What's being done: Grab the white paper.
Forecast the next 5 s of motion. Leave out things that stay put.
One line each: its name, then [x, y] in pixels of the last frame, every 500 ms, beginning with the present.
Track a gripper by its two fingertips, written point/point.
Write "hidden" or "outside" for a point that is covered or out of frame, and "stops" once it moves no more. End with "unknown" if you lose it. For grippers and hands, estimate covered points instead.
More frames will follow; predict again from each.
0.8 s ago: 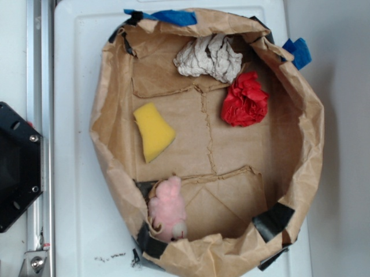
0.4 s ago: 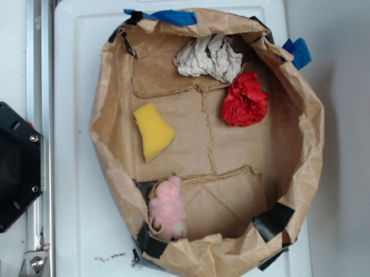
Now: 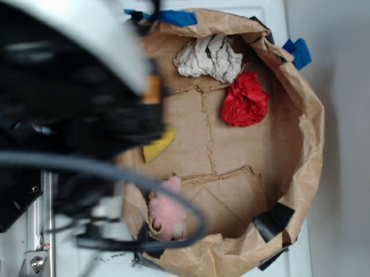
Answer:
robot's right gripper: [122, 85]/[115, 169] [221, 67]/[215, 142] [222, 65]/[215, 141] [201, 71]/[192, 136] [199, 51]/[191, 112] [197, 49]/[190, 108] [200, 65]/[193, 120] [212, 59]/[206, 114] [228, 32]/[228, 88] [221, 25]/[218, 81] [213, 26]/[208, 80]

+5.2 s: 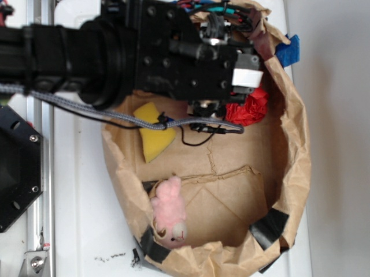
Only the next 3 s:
crumpled red paper: [245, 102] [245, 102] [245, 103] [249, 104] [250, 107] [250, 111] [250, 113]
robot's right gripper: [210, 26]/[205, 80] [206, 29]/[201, 80] [212, 41]/[209, 73] [214, 45]/[212, 67] [213, 51]/[211, 72] [188, 72]/[186, 96] [175, 102]/[173, 129]

